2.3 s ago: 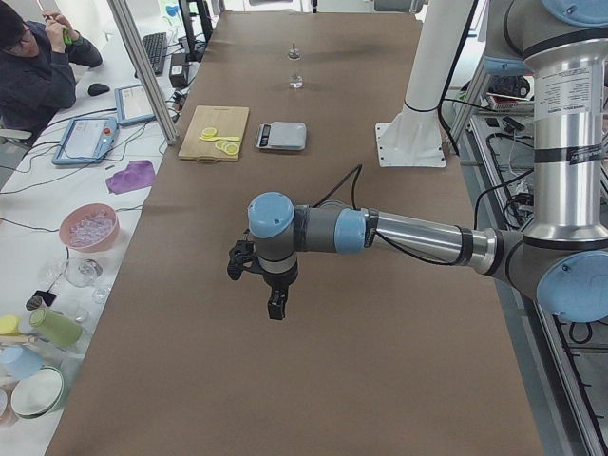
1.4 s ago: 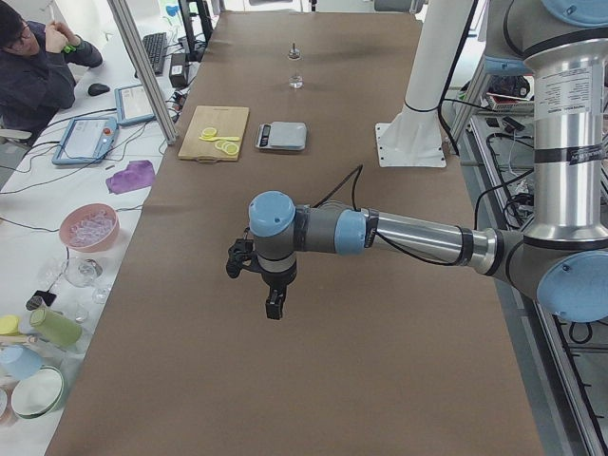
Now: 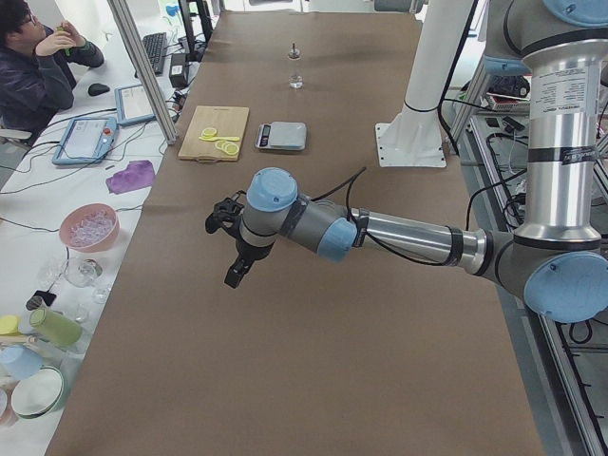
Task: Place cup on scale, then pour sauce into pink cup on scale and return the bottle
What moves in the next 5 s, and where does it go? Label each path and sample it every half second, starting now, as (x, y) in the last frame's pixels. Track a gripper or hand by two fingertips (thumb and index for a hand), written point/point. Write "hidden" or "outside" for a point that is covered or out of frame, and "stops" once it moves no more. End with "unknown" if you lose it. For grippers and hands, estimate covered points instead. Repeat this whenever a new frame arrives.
hand on the left: (65, 34)/(75, 42) (61, 33)/(71, 40) (57, 32)/(66, 39) (53, 31)/(62, 37) (62, 36)/(71, 40) (69, 40)/(79, 42) (69, 40)/(78, 44) stops
robot's left gripper: (234, 283)/(254, 257) (229, 283)/(250, 257) (227, 275)/(250, 251) (237, 259)/(261, 240) (245, 248)/(269, 234) (249, 246)/(273, 235) (250, 242)/(273, 232) (252, 245)/(276, 235) (254, 241)/(278, 233) (261, 235)/(284, 226) (267, 233)/(290, 223)

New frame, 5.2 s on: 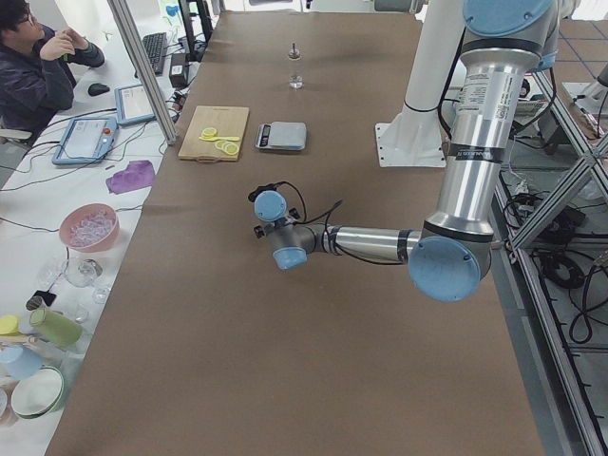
hand on the left: (66, 36)/(73, 45) (57, 34)/(63, 42) (53, 33)/(58, 41) (58, 34)/(64, 41) (63, 34)/(70, 42) (66, 35)/(73, 42) (67, 37)/(74, 44) stops

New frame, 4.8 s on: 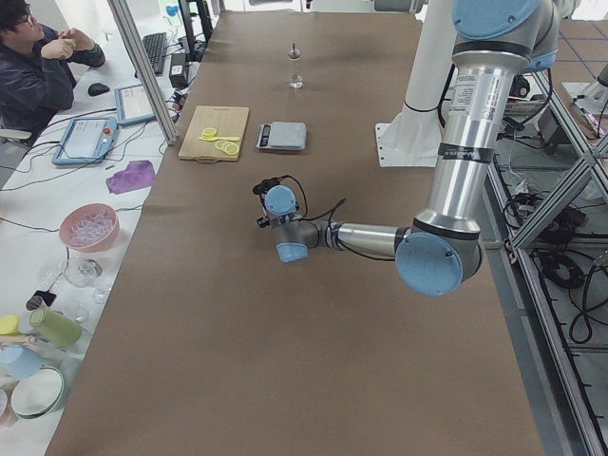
pink plastic cup: (272, 213) hidden hidden hidden hidden hidden hidden (286, 116) (286, 118) stops
green handheld item: (69, 47) hidden hidden hidden hidden hidden hidden (73, 40) (77, 40) (81, 41) (85, 42)
hand on the left: (67, 41)/(74, 46) (70, 38)/(78, 44) (72, 35)/(81, 42) (75, 34)/(85, 41) (80, 36)/(91, 43) (79, 39)/(88, 41) (77, 42)/(84, 39) (77, 44)/(82, 37) (82, 42)/(90, 39) (86, 40)/(98, 41) (90, 41)/(105, 42)
hand on the right: (67, 37)/(60, 33) (69, 36)/(63, 32) (72, 35)/(66, 30) (74, 34)/(68, 29) (73, 34)/(68, 29) (71, 35)/(65, 26) (68, 36)/(62, 23) (67, 37)/(60, 20) (68, 38)/(62, 22) (69, 39)/(65, 25) (71, 40)/(68, 25)
robot's left gripper: (269, 223)/(285, 216) (269, 223)/(285, 215) (267, 212)/(283, 205) (261, 188)/(277, 182) (272, 158)/(287, 154) (279, 133)/(294, 129) stops

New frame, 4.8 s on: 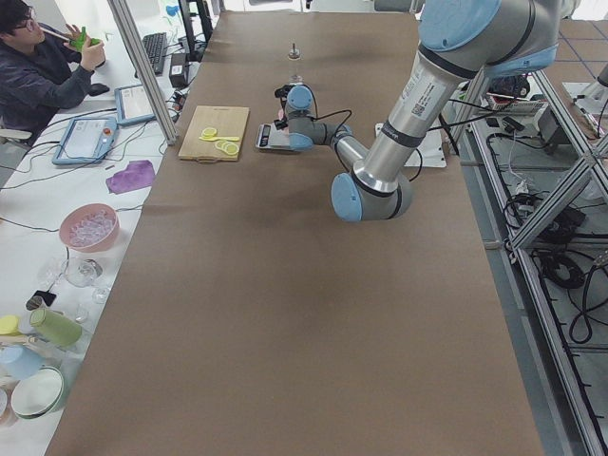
robot's left gripper: (282, 129)/(295, 125) (280, 130)/(294, 126) (280, 130)/(295, 125) (277, 129)/(297, 123) (278, 118)/(298, 113) (277, 109)/(297, 101) (258, 122)/(276, 110) (239, 145)/(258, 135) (204, 210)/(231, 195) (203, 296)/(235, 277) (222, 338)/(246, 308)
robot's right gripper: (306, 9)/(302, 1) (306, 9)/(302, 1) (306, 9)/(302, 1) (306, 9)/(301, 1) (306, 9)/(301, 1) (305, 9)/(301, 1) (303, 9)/(297, 0) (303, 10)/(297, 2) (301, 14)/(293, 7) (300, 21)/(288, 15) (301, 34)/(287, 30)

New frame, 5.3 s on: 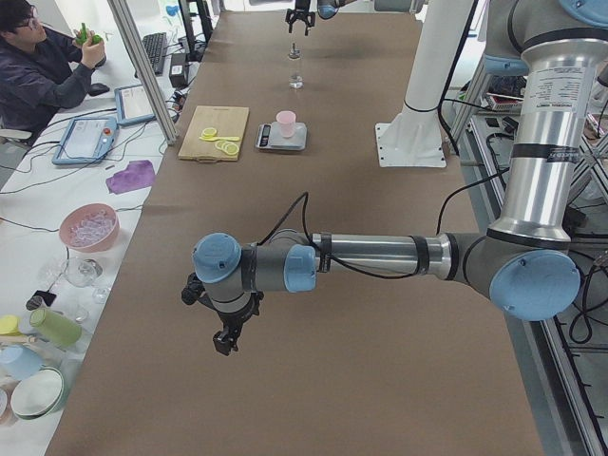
hand on the right: (78, 42)/(75, 31) (80, 44)/(80, 35) (81, 45)/(84, 38) (81, 45)/(86, 38) (80, 45)/(84, 38) (78, 46)/(80, 38) (77, 47)/(79, 39) (76, 48)/(79, 40) (75, 48)/(80, 40) stops
robot's right gripper: (304, 37)/(289, 34) (302, 40)/(286, 37) (300, 49)/(284, 47) (301, 59)/(285, 56) (299, 64)/(284, 60) (297, 67)/(282, 64) (300, 68)/(285, 65) (302, 68)/(286, 65) (301, 71)/(285, 68) stops

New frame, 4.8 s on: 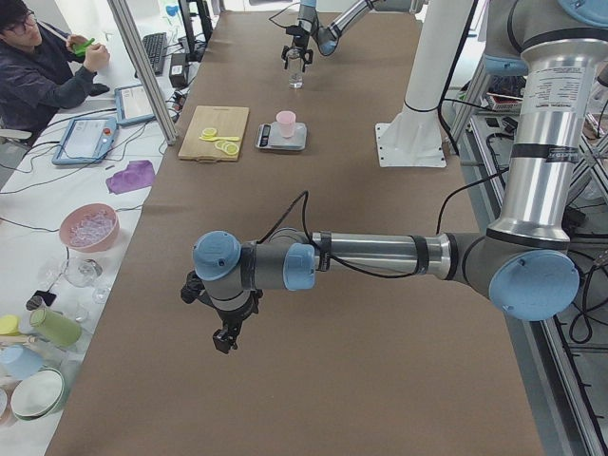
green handheld item: (84, 47) (87, 49) (90, 51) (92, 52) (93, 49) (92, 50) (92, 54) (94, 55) (97, 55) stops
hand on the left: (93, 46)/(104, 46) (97, 47)/(107, 47) (100, 48)/(111, 49) (102, 48)/(114, 50) (100, 47)/(112, 48) (99, 47)/(111, 48) (98, 49)/(110, 50) (97, 49)/(108, 51) (96, 50)/(107, 51) (96, 52)/(107, 54) (97, 55)/(108, 57)
robot's right gripper: (300, 73)/(284, 70) (301, 74)/(285, 71) (298, 75)/(287, 73) (298, 75)/(286, 73) (297, 74)/(286, 72) (296, 73)/(285, 72) (296, 73)/(285, 71) (293, 70)/(282, 68) (291, 69)/(280, 67) stops

